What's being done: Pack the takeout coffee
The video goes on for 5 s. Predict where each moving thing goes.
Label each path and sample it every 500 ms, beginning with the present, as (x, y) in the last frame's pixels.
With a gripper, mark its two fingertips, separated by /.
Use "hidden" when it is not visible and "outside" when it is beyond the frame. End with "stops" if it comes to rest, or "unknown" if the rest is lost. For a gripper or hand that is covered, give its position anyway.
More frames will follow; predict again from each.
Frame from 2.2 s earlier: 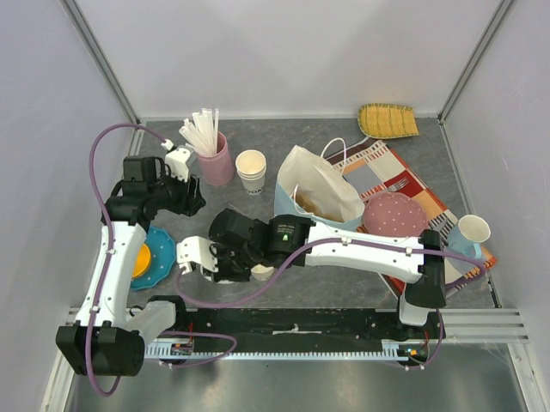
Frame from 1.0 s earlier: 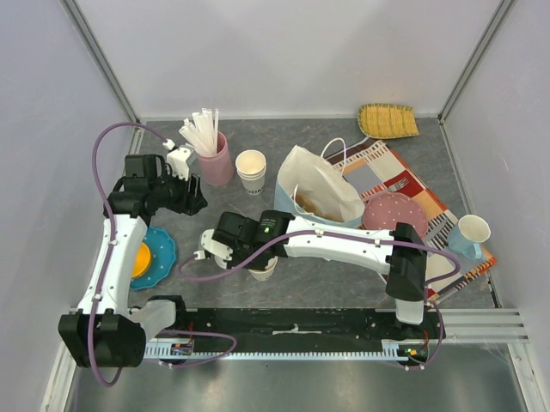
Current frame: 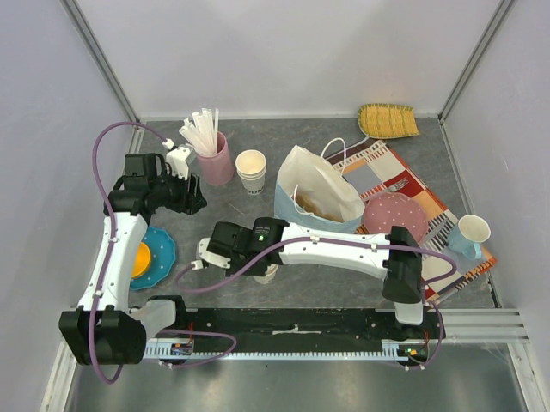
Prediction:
robot's right gripper: (255, 265)/(255, 265) (258, 271)/(258, 271) (258, 268)/(258, 268) (254, 274)/(254, 274) (260, 276)/(260, 276) (258, 274)/(258, 274) (254, 274)/(254, 274) (260, 275)/(260, 275) (252, 279)/(252, 279) (260, 283)/(260, 283) (261, 284)/(261, 284)

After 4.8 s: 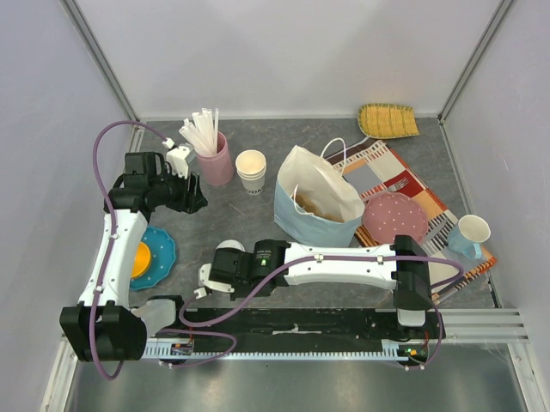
robot's left gripper: (193, 197)/(206, 202) (198, 199)/(210, 203) (219, 213)/(230, 219) (236, 227)/(245, 229) (240, 231)/(248, 231) (240, 231)/(249, 230) (240, 230)/(249, 230) (244, 244)/(252, 243) (248, 251)/(256, 250) (248, 250)/(256, 249) (253, 241)/(254, 241)
robot's right gripper: (260, 283)/(260, 283) (263, 283)/(263, 283) (258, 278)/(258, 278) (262, 280)/(262, 280) (260, 276)/(260, 276) (257, 282)/(257, 282) (262, 283)/(262, 283) (263, 281)/(263, 281) (261, 283)/(262, 278) (260, 289)/(262, 269) (252, 260)/(252, 259)

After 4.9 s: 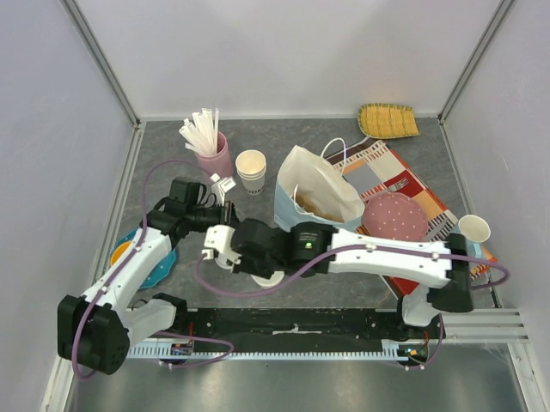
robot's left gripper: (253, 241)/(254, 241) (265, 248)/(265, 248) (268, 255)/(268, 255) (268, 249)/(268, 249) (263, 256)/(263, 256) (266, 241)/(266, 241) (254, 226)/(254, 226) (252, 229)/(252, 229) stops
robot's right gripper: (251, 262)/(251, 260) (274, 251)/(274, 251) (276, 264)/(276, 264) (269, 254)/(269, 254) (270, 263)/(270, 263) (267, 257)/(267, 257) (258, 261)/(258, 261) (261, 262)/(261, 262) (256, 252)/(256, 252) (266, 262)/(266, 262) (256, 246)/(256, 246)

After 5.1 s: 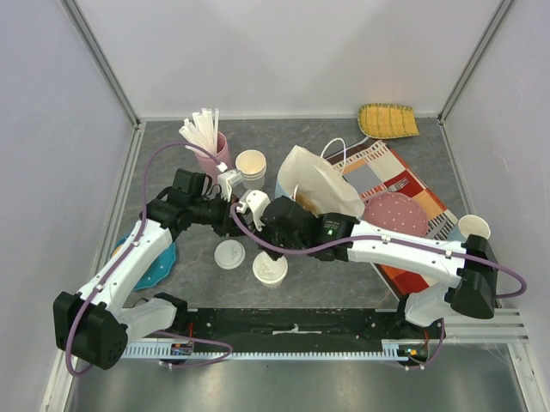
robot's left gripper: (253, 233)/(253, 233) (253, 232)/(253, 232) (253, 232)/(253, 232) (252, 230)/(252, 230) (223, 212)/(235, 216) stops
robot's right gripper: (258, 245)/(258, 245) (271, 257)/(271, 257) (273, 253)/(273, 253) (271, 257)/(274, 253) (242, 279)/(259, 257) (249, 275)/(261, 262) (253, 271)/(263, 261) (254, 270)/(258, 266) (256, 268)/(256, 267) stops

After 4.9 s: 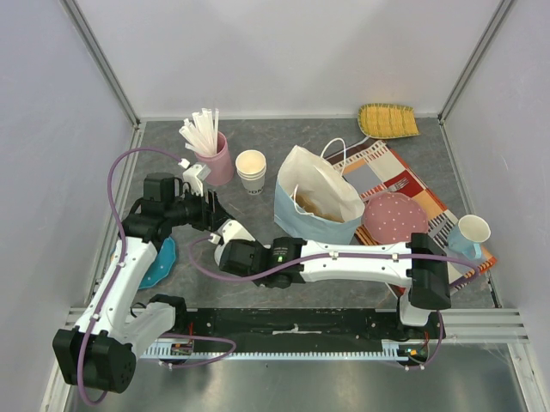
white paper coffee cup: hidden hidden hidden hidden (250, 154) (284, 135) (315, 140) hidden hidden hidden hidden
white plastic cup lid: hidden hidden hidden hidden (249, 150) (284, 131) (315, 136) hidden hidden hidden hidden
robot's left gripper: (224, 216)/(234, 219) (224, 216)/(234, 219) (216, 207)/(227, 209) (211, 204)/(222, 206) (211, 203)/(222, 205) (211, 205)/(222, 207) (212, 206)/(222, 208) (212, 207)/(223, 208) (213, 207)/(224, 209) stops
robot's right gripper: (258, 265)/(258, 265) (253, 262)/(253, 262) (238, 247)/(238, 247) (228, 215)/(228, 215) (240, 164)/(240, 164) (274, 140)/(274, 140) (300, 156)/(300, 156) (308, 186)/(308, 186) (315, 204)/(315, 204) (317, 213)/(317, 213) (318, 217)/(318, 217)

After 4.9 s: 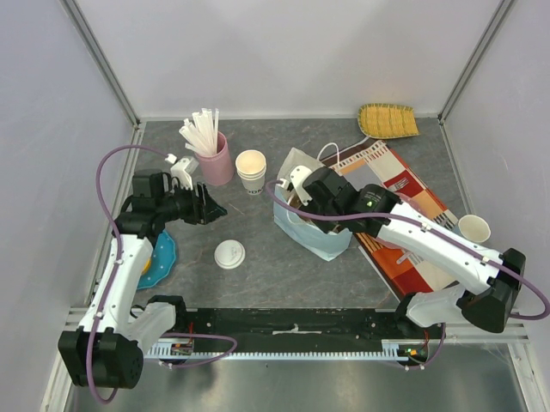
robot's left gripper: (216, 209)/(226, 211) (217, 205)/(227, 207) (218, 205)/(227, 207) (218, 205)/(227, 207) (218, 204)/(228, 206) (218, 204)/(228, 206) (218, 204)/(228, 206) (218, 204)/(228, 206) (218, 204)/(228, 206) (218, 204)/(228, 206) (218, 197)/(227, 199)
robot's right gripper: (318, 216)/(318, 216) (317, 221)/(317, 221) (314, 224)/(314, 224) (313, 225)/(313, 225) (311, 225)/(311, 225) (310, 230)/(316, 224) (309, 229)/(320, 217) (305, 219)/(319, 205) (302, 202)/(317, 186) (296, 185)/(313, 168) (295, 161)/(315, 143)

